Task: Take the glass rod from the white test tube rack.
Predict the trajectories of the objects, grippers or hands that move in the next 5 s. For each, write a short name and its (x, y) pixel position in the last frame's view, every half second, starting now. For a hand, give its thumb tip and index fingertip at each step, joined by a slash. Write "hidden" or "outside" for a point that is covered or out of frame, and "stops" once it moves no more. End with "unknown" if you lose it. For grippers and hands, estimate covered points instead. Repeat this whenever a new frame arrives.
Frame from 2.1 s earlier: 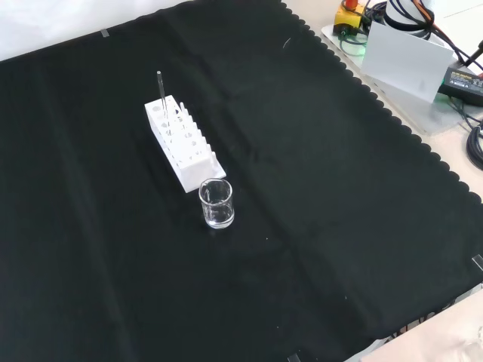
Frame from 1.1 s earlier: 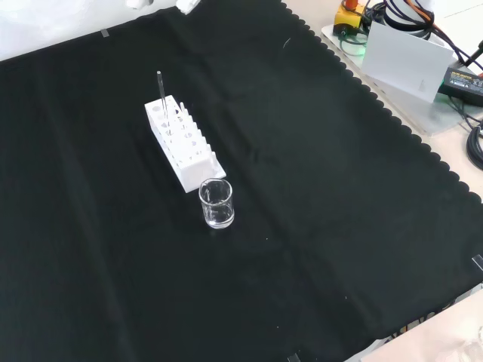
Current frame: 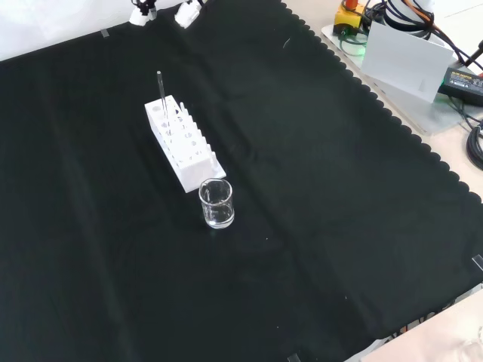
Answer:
glass rod: (165, 111) (165, 111) (165, 111) (165, 111) (165, 111) (166, 111) (166, 111) (165, 111) (164, 111) (164, 108) (161, 90)
white five-fingered robot hand: (181, 23)/(137, 22) (181, 36)/(138, 36) (183, 54)/(141, 57) (183, 61)/(142, 64) (183, 69)/(144, 74) (181, 74)/(148, 81) (174, 76)/(151, 84) (167, 78)/(153, 86) (163, 81)/(151, 87) (165, 80)/(152, 84) (168, 59)/(155, 60)

